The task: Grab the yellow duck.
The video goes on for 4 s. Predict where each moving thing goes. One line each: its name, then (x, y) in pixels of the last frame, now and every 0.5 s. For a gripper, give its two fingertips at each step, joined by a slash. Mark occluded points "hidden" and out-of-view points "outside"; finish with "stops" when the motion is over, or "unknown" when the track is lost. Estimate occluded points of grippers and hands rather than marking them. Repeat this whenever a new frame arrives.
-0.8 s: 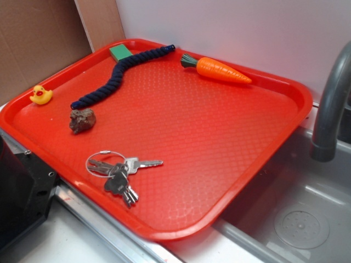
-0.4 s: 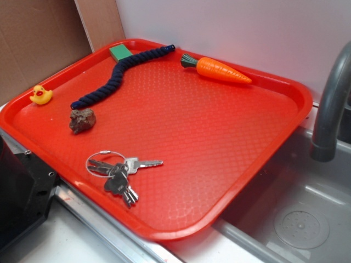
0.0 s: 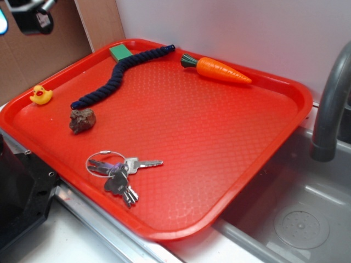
yellow rubber duck: (41, 95) (41, 95) (42, 96) (45, 97) (47, 98) (47, 98) (50, 96) (48, 79) (57, 43)
robot's right gripper: (1, 28)/(39, 30) (7, 65)/(49, 56) outside/(29, 72) (18, 89)/(54, 79) (39, 82)/(77, 73) (31, 85)/(70, 77) (34, 97)/(71, 91) (43, 96)/(67, 94) (51, 44)/(76, 45)

